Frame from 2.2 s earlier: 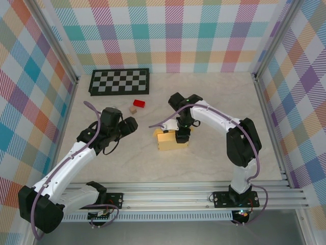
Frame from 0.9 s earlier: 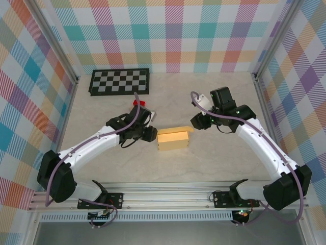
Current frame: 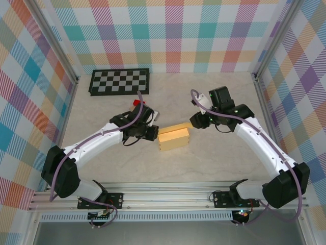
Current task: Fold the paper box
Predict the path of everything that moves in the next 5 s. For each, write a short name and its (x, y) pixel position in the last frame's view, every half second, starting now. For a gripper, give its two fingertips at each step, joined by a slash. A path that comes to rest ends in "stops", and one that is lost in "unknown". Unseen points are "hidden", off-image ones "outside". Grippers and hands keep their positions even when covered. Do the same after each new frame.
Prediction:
robot's right gripper: (191, 120)/(196, 117) (192, 121)/(195, 119) (188, 126)/(189, 124) (188, 125)/(189, 124) (186, 124)/(186, 124) (186, 125)/(186, 124) (188, 117)/(191, 112) (188, 123)/(191, 119) (188, 123)/(190, 120) (187, 124)/(188, 121) (188, 122)/(188, 122)

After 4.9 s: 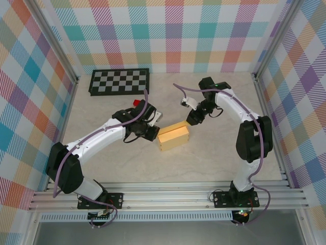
yellow paper box: (173, 136) (173, 130) (174, 125) (175, 126) (176, 128) (176, 129) (174, 131) (175, 131) (175, 131) (175, 131) (174, 134)
robot's left gripper: (155, 135)/(155, 135) (155, 128)/(156, 128) (158, 120)/(158, 120) (160, 120)/(160, 120) (161, 123)/(161, 123) (160, 124)/(161, 124) (160, 128)/(160, 128) (150, 129)/(155, 129) (153, 126)/(162, 122) (157, 127)/(161, 126) (156, 127)/(160, 126)
robot's right gripper: (187, 123)/(188, 121) (187, 118)/(187, 118) (189, 115)/(189, 115) (190, 115)/(190, 115) (191, 117)/(191, 117) (190, 121)/(190, 121) (190, 127)/(190, 127) (191, 127)/(191, 127) (191, 127)/(191, 127) (190, 127)/(191, 127) (188, 133)/(196, 132)

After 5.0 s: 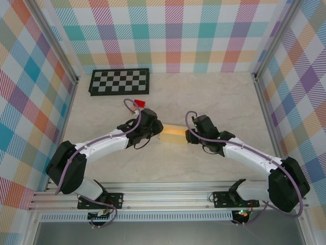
yellow paper box: (174, 134) (173, 134) (173, 133) (173, 132) (173, 132) (173, 133) (171, 135) (170, 139) (171, 150) stops
robot's left gripper: (156, 127)/(160, 126) (155, 128)/(158, 126) (154, 128)/(157, 127) (155, 128)/(158, 127) (155, 129)/(158, 127) (156, 129)/(159, 128) (157, 129)/(158, 129) (150, 139)/(152, 139) (131, 132)/(141, 128) (97, 126)/(114, 122) (101, 123)/(118, 121)
robot's right gripper: (188, 134)/(196, 133) (186, 135)/(195, 133) (186, 127)/(195, 127) (188, 128)/(197, 127) (186, 121)/(194, 121) (186, 129)/(195, 129) (187, 130)/(194, 130) (191, 140)/(197, 139) (195, 131)/(206, 129) (213, 121)/(231, 121) (213, 123)/(230, 122)

